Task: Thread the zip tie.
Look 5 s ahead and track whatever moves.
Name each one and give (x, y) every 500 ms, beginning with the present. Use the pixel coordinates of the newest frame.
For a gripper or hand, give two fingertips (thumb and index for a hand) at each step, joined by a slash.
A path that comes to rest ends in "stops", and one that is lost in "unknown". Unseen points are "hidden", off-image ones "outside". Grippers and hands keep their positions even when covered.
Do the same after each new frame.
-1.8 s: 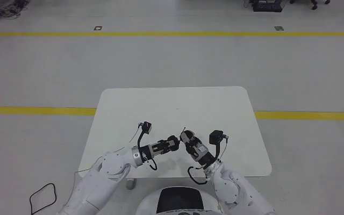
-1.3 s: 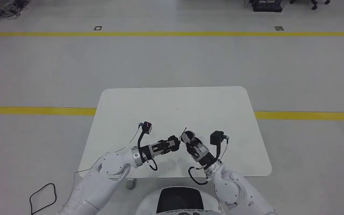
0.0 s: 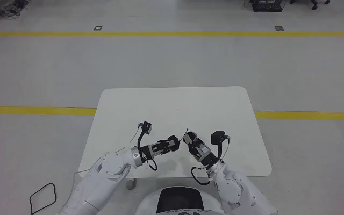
black zip tie: (182, 138) (178, 135) (173, 131) (170, 129) (170, 129) (171, 131) (173, 132) (176, 132) (176, 131) (177, 132) (177, 134)
robot's left gripper: (178, 141)/(179, 141) (177, 139)/(177, 139) (172, 134)/(172, 134) (167, 130)/(167, 130) (167, 131)/(167, 131) (169, 133)/(168, 132) (171, 135)/(171, 135) (173, 136)/(173, 136) (174, 135)/(174, 135) (176, 137)/(176, 137) (177, 139)/(176, 139)
robot's right gripper: (184, 134)/(184, 134) (184, 134)/(185, 133) (182, 138)/(197, 131) (187, 135)/(194, 133) (193, 134)/(188, 139) (195, 138)/(183, 147) (198, 135)/(183, 148) (203, 133)/(183, 150) (201, 134)/(180, 151) (189, 139)/(181, 146) (185, 141)/(182, 144)

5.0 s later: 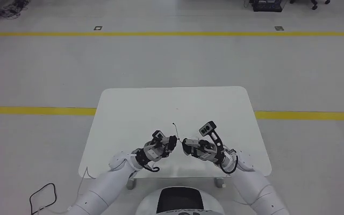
black zip tie: (177, 134) (178, 136) (178, 137) (183, 138) (183, 138) (183, 139) (183, 141) stops

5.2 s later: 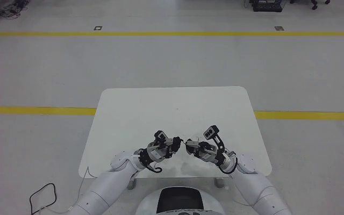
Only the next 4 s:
black zip tie: (183, 142) (183, 142) (183, 143) (183, 143) (183, 143) (180, 147) (170, 140) (161, 137) (157, 139)
robot's left gripper: (180, 141)/(180, 140) (180, 141)/(180, 140) (180, 141)/(180, 140) (180, 141)/(180, 140) (180, 141)/(180, 140) (180, 141)/(180, 140) (174, 132)/(174, 132) (157, 130)/(157, 130) (155, 132)/(154, 132)
robot's right gripper: (186, 143)/(185, 143) (185, 143)/(185, 143) (185, 143)/(185, 143) (184, 143)/(184, 143) (185, 143)/(185, 144) (194, 136)/(184, 147) (205, 131)/(192, 144) (215, 128)/(200, 140) (213, 130)/(199, 142)

